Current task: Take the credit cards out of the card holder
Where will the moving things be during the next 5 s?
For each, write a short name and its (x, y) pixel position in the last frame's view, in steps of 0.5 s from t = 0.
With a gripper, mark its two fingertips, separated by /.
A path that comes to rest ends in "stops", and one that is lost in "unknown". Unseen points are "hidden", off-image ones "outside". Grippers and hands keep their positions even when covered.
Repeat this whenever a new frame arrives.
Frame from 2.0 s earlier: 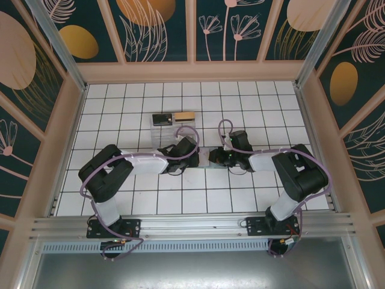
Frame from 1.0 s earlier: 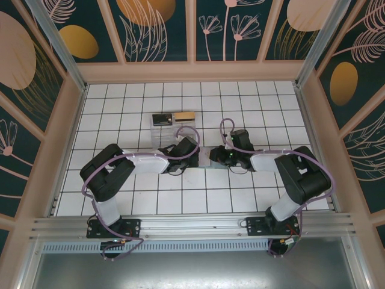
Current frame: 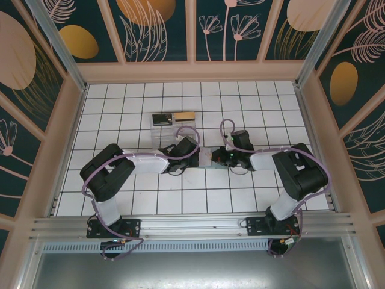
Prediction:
robot's left gripper: (195, 157)/(196, 157) (195, 157)/(196, 157) (195, 157)/(196, 157) (195, 157)/(196, 157) (195, 157)/(196, 157) (195, 157)/(196, 157) (195, 157)/(196, 157) (195, 157)/(196, 157) (194, 157)/(196, 157) (196, 150)/(199, 149) (200, 153)/(200, 153)

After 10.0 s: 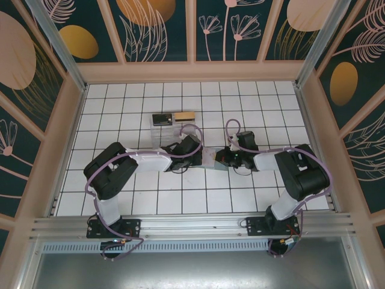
pale pink credit card: (207, 157) (208, 157) (208, 157) (208, 157) (208, 157) (208, 157) (211, 158) (218, 159) (228, 158) (227, 143) (202, 126)
robot's left gripper: (199, 155)/(199, 155) (199, 155)/(199, 155) (201, 153)/(201, 153) (203, 155)/(203, 155) (203, 156)/(203, 156) (202, 156)/(203, 156) (203, 156)/(203, 156) (203, 156)/(203, 156) (203, 155)/(203, 155) (192, 137)/(211, 135) (148, 133)/(167, 126)
robot's right gripper: (214, 158)/(215, 158) (215, 158)/(215, 158) (215, 158)/(215, 158) (215, 158)/(215, 158) (215, 158)/(215, 158) (215, 158)/(215, 158) (217, 158)/(217, 158) (222, 159)/(222, 159) (232, 160)/(232, 161) (231, 144)/(232, 144) (205, 125)/(206, 125)

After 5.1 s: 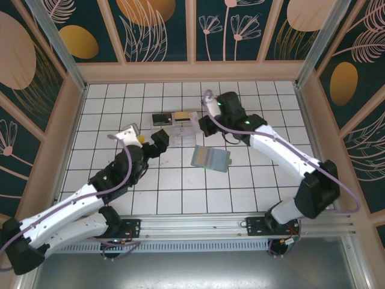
pale pink credit card: (196, 122) (190, 124) (186, 128) (186, 132) (185, 132) (184, 132) (184, 132) (184, 131) stops
robot's left gripper: (142, 136)/(161, 128) (123, 141)/(140, 134) (121, 145)/(140, 139) (122, 146)/(140, 140) (121, 148)/(139, 141) stops
robot's right gripper: (199, 122)/(200, 122) (190, 129)/(190, 128) (190, 135)/(190, 135) (187, 133)/(187, 133) (185, 134)/(185, 134) (184, 134)/(184, 134) (184, 134)/(184, 133) (185, 136)/(185, 132) (185, 127)/(185, 121) (183, 129)/(184, 120) (183, 135)/(184, 124)

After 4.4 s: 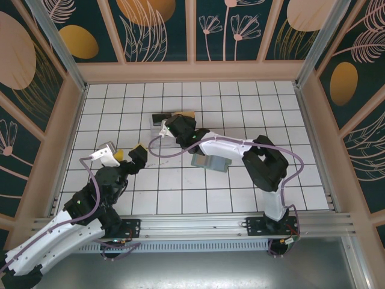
robot's left gripper: (121, 150)/(139, 143) (121, 150)/(139, 143) (121, 150)/(138, 143) (121, 150)/(138, 143) (124, 150)/(143, 144) (142, 150)/(162, 146) (178, 151)/(189, 150) (189, 154)/(199, 152) (197, 156)/(205, 155) (199, 156)/(208, 155) (201, 156)/(210, 155)
robot's right gripper: (183, 129)/(185, 120) (183, 133)/(184, 123) (184, 132)/(186, 122) (185, 130)/(187, 121) (193, 125)/(203, 112) (231, 119)/(254, 119) (229, 149)/(238, 150) (224, 162)/(233, 163) stops

